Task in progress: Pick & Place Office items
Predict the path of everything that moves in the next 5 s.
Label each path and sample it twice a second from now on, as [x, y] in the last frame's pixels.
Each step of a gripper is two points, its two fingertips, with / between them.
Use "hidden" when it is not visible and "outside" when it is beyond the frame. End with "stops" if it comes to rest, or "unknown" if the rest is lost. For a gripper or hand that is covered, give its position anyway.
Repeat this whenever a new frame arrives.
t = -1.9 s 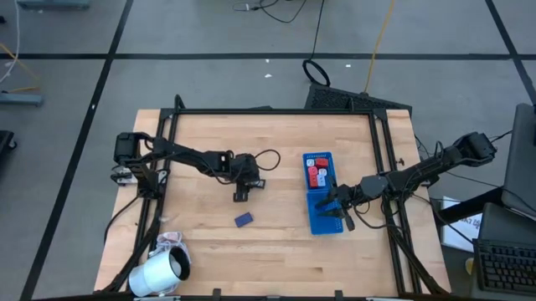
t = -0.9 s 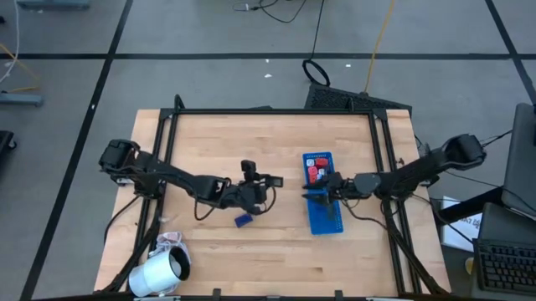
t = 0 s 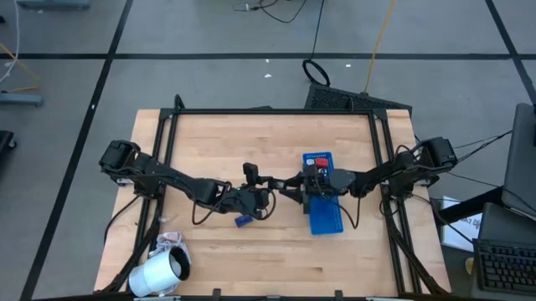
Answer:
small black box with label: [279, 184] [278, 185] [283, 191] [288, 196] [320, 197] [333, 201] [331, 207] [327, 211] [323, 216] stops
robot's left gripper: [273, 177]/[273, 186] [272, 178]/[273, 188] [272, 189]/[276, 206] [268, 198]/[271, 216] [262, 188]/[266, 203] [263, 186]/[267, 199] [263, 185]/[267, 200] [263, 186]/[267, 200] [263, 186]/[267, 200] [255, 209]/[257, 222] [253, 209]/[255, 223]
robot's right gripper: [279, 191]/[279, 183] [279, 189]/[279, 186] [281, 193]/[281, 191] [293, 195]/[292, 192] [330, 196]/[330, 194] [337, 203]/[338, 200] [337, 205]/[338, 202] [333, 209]/[335, 203] [313, 216]/[314, 209] [299, 218]/[297, 210] [308, 217]/[305, 209]

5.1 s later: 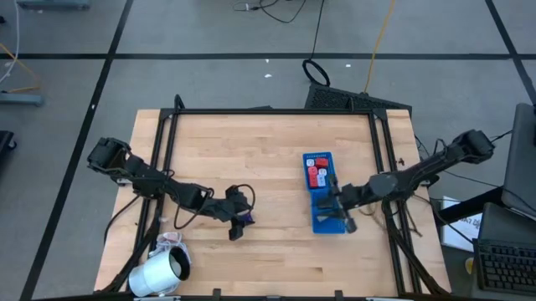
small purple box: [244, 220] [244, 220] [244, 220] [244, 220] [244, 220] [247, 217] [260, 210] [278, 207] [279, 211] [276, 215] [276, 217]
robot's left gripper: [253, 209]/[255, 223] [253, 209]/[255, 223] [228, 205]/[232, 218] [236, 213]/[241, 225] [239, 213]/[244, 226] [241, 215]/[243, 223] [258, 206]/[260, 216] [276, 200]/[278, 210] [276, 217]/[276, 223] stops
robot's right gripper: [314, 214]/[311, 207] [334, 203]/[332, 196] [336, 202]/[334, 195] [336, 202]/[333, 195] [336, 202]/[333, 195] [334, 201]/[332, 194] [332, 198]/[330, 192] [313, 201]/[312, 194] [290, 214]/[289, 201] [279, 221]/[277, 206] [278, 215]/[278, 212]

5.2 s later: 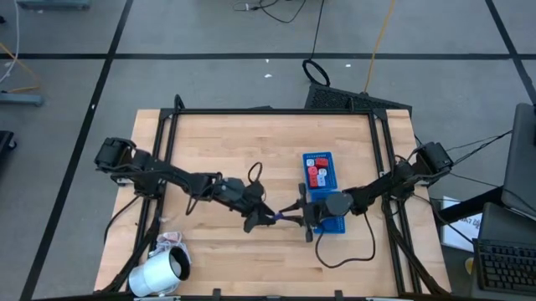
small purple box: [276, 217] [277, 217] [296, 215] [325, 217] [332, 224] stops
robot's left gripper: [275, 215]/[275, 223] [265, 215]/[259, 227] [243, 189]/[243, 204] [226, 180]/[224, 192] [224, 179]/[222, 190] [224, 179]/[222, 190] [223, 178]/[222, 190] [220, 171]/[219, 183] [209, 164]/[209, 176] [206, 159]/[208, 170] [206, 160]/[209, 171]
robot's right gripper: [278, 215]/[278, 212] [281, 214]/[281, 211] [300, 212]/[300, 209] [329, 209]/[329, 206] [336, 222]/[336, 219] [331, 226]/[331, 220] [334, 225]/[332, 220] [339, 199]/[338, 193] [348, 184]/[347, 178] [352, 182]/[350, 176] [348, 192]/[346, 186]

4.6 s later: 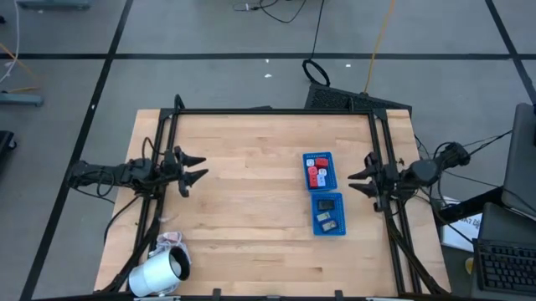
robot's right gripper: [351, 183]/[349, 177] [346, 191]/[345, 185] [338, 184]/[338, 178] stops

